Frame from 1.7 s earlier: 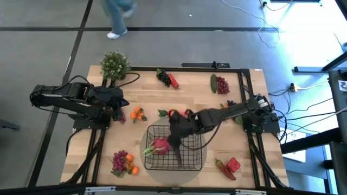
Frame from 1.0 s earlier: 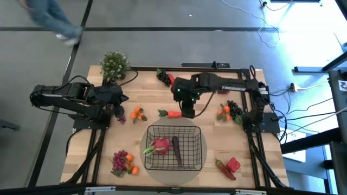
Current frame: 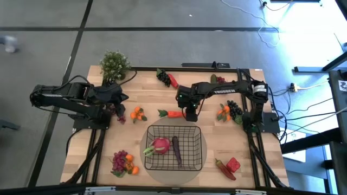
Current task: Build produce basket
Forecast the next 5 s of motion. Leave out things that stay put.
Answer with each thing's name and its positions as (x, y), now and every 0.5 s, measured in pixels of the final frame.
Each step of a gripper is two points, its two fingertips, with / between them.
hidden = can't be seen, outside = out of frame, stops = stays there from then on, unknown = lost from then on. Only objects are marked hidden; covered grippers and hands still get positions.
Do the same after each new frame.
orange carrot: (176, 114) (176, 112) (175, 111) (171, 108) (166, 105) (163, 106) (170, 122) (176, 139) (177, 145) (177, 145) (181, 149)
robot's left gripper: (130, 97)/(130, 97) (130, 97)/(130, 97) (130, 97)/(130, 97) (130, 97)/(130, 97) (130, 99)/(130, 99) (130, 103)/(130, 103) (130, 107)/(130, 107) stops
robot's right gripper: (187, 115)/(187, 112) (187, 116)/(187, 113) (186, 114)/(186, 113) (181, 110)/(181, 110) (176, 105)/(176, 105) (175, 118)/(175, 118) (183, 151)/(183, 151) (191, 159)/(191, 159) (187, 157)/(188, 157) stops

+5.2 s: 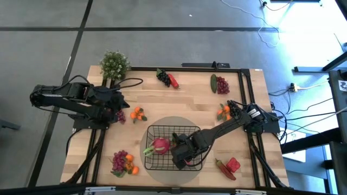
robot's left gripper: (130, 107)/(130, 107) (130, 106)/(130, 106) (127, 114)/(127, 114) (124, 113)/(124, 113) stops
robot's right gripper: (186, 157)/(188, 155) (187, 156)/(189, 154) (190, 137)/(191, 136) (202, 124)/(202, 123) (223, 137)/(224, 136) (231, 142)/(231, 141) (229, 140)/(229, 139) (227, 138)/(227, 137) (227, 139)/(228, 137) (230, 160)/(229, 150) (229, 160)/(231, 149)

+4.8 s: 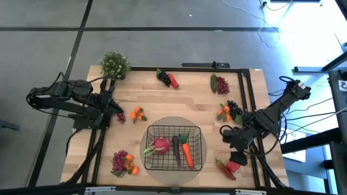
robot's right gripper: (230, 161)/(230, 149) (228, 160)/(232, 150) (231, 159)/(239, 150) (232, 169)/(240, 159) (232, 169)/(239, 159) (231, 170)/(237, 159) (232, 168)/(235, 160) (238, 165)/(238, 157) (245, 167)/(240, 158) (242, 164)/(235, 158) (241, 166)/(235, 159)

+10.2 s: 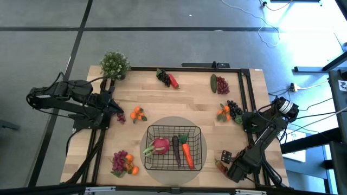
red bell pepper: hidden hidden (232, 164) (231, 164) (229, 162) (223, 159) (212, 153) (199, 146) (184, 133) (182, 125) (181, 133)
robot's right gripper: (245, 166)/(230, 161) (241, 166)/(232, 163) (235, 164)/(227, 160) (235, 166)/(227, 161) (232, 165)/(227, 160) (226, 161)/(222, 156) (218, 162)/(215, 155) (201, 150)/(201, 142) (185, 138)/(187, 131) (182, 129)/(184, 123) (180, 139)/(183, 134)

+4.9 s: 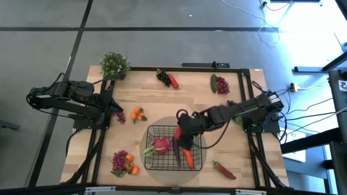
robot's left gripper: (124, 111)/(124, 111) (123, 111)/(123, 111) (123, 111)/(123, 111) (123, 111)/(123, 111) (123, 111)/(123, 111) (122, 111)/(122, 111) (123, 111)/(123, 111) (123, 113)/(123, 113) (122, 117)/(122, 117) (121, 120)/(121, 120) (123, 120)/(123, 120)
robot's right gripper: (180, 136)/(183, 131) (182, 145)/(186, 139) (184, 144)/(188, 138) (183, 146)/(188, 137) (182, 145)/(186, 135) (187, 132)/(194, 122) (201, 148)/(207, 139) (209, 165)/(218, 158) (214, 172)/(223, 165) (213, 174)/(220, 167) (214, 172)/(221, 164)

